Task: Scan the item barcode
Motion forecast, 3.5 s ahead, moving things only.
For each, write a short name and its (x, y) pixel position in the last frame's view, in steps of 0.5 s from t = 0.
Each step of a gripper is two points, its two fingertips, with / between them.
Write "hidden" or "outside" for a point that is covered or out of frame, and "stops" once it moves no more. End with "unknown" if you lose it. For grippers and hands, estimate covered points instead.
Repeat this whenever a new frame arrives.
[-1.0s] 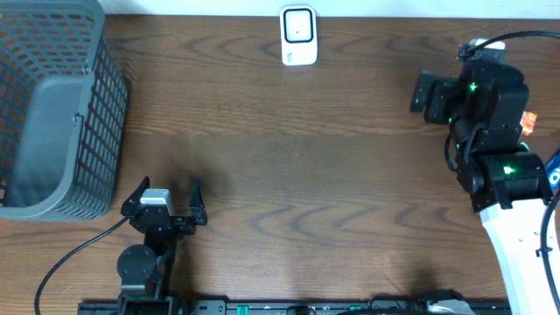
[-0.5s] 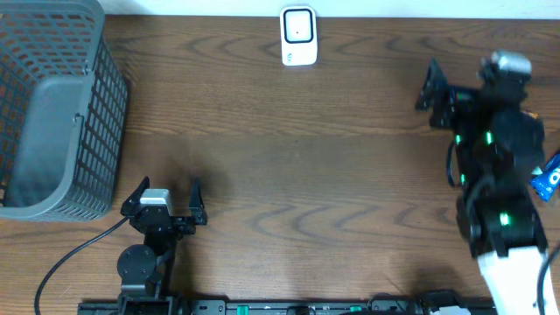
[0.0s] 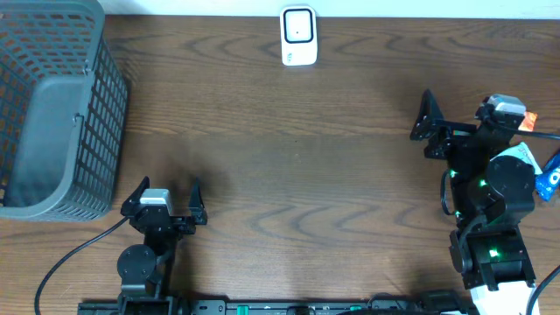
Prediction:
robot's right gripper: (429, 91)/(482, 99) (421, 90)/(476, 92) (432, 153)/(486, 156) (414, 171)/(460, 175) (411, 175)/(456, 180) stops

